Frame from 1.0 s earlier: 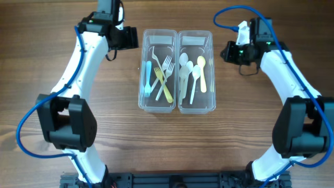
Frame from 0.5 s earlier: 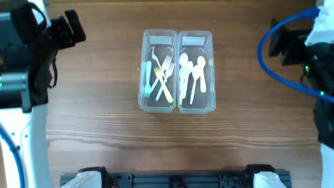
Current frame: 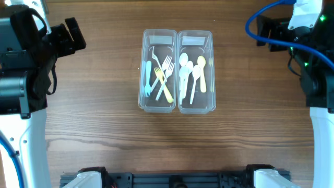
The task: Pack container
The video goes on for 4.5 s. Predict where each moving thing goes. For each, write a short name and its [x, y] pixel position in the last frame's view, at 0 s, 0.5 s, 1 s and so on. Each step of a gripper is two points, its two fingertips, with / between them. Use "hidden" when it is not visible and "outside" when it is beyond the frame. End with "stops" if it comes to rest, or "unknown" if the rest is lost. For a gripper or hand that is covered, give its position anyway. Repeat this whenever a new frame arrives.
robot's left gripper: [39, 31]/[76, 23] [38, 32]/[76, 24] [38, 32]/[75, 24] [38, 32]/[75, 24] [38, 32]/[75, 24] [38, 32]/[75, 24] [35, 64]/[73, 55] [69, 97]/[95, 89] [80, 106]/[104, 99] [80, 106]/[104, 99]
robot's right gripper: [259, 17]/[296, 12] [281, 46]/[329, 39] [250, 92]/[283, 88] [239, 100]/[267, 98] [235, 100]/[263, 98] stops

